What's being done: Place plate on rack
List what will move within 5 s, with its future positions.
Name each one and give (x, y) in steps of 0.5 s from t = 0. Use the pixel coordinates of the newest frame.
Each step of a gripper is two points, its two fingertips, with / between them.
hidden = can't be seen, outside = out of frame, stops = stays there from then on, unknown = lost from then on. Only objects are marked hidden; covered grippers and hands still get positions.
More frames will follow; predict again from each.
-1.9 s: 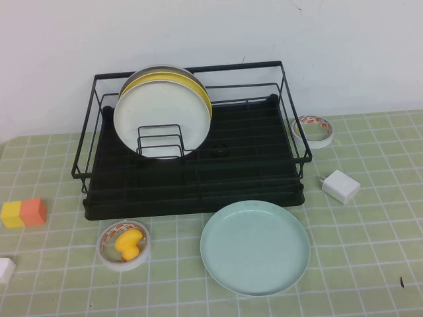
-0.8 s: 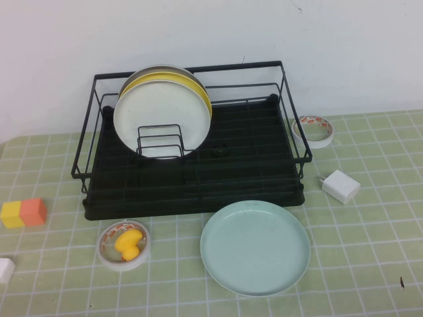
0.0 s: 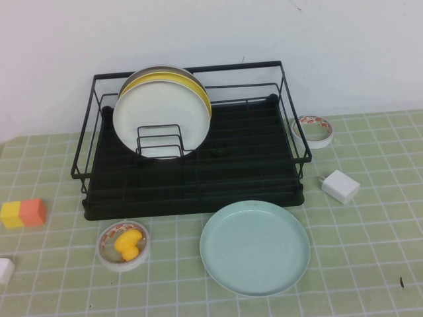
light blue plate: (255, 248) (255, 248) (255, 248) (255, 248) (255, 248) (253, 248) (230, 225) (207, 201) (193, 187) stops
robot's left gripper: outside outside outside (23, 252)/(23, 252) (34, 256)/(34, 256) (41, 253)/(41, 253) (102, 238)/(102, 238) (103, 223)/(125, 207) (136, 228)/(153, 211) (132, 212)/(148, 195) (136, 208)/(147, 204)
robot's right gripper: outside outside outside (353, 224)/(353, 224) (300, 235)/(311, 232) (294, 248)/(303, 245) (282, 244)/(282, 244) (242, 159)/(242, 159) (256, 139)/(256, 139) (261, 145)/(262, 145) (245, 149)/(245, 149)

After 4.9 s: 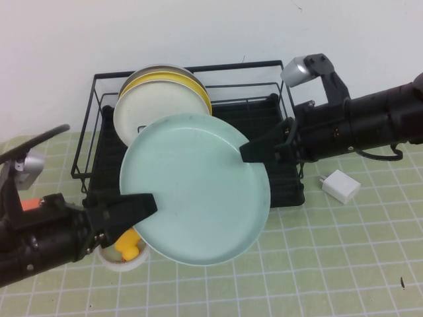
light blue plate: (195, 189) (187, 178) (168, 149) (148, 102) (153, 96) (157, 92) (158, 85) (158, 112) (152, 127) stops
robot's left gripper: (136, 211)/(150, 203) (131, 202)/(135, 204) (106, 136)/(110, 139) (98, 62)/(101, 67) (123, 61)/(126, 65) (128, 72)/(131, 76) (128, 54)/(131, 58) (131, 90)/(133, 93) (128, 72)/(141, 89) outside outside
robot's right gripper: (246, 149)/(247, 149) (231, 151)/(236, 145) (248, 105)/(249, 88) (322, 115)/(322, 114) (348, 143)/(348, 143) (361, 152)/(361, 152) (365, 155)/(365, 155) (366, 156)/(366, 156) (366, 156)/(366, 156) outside outside

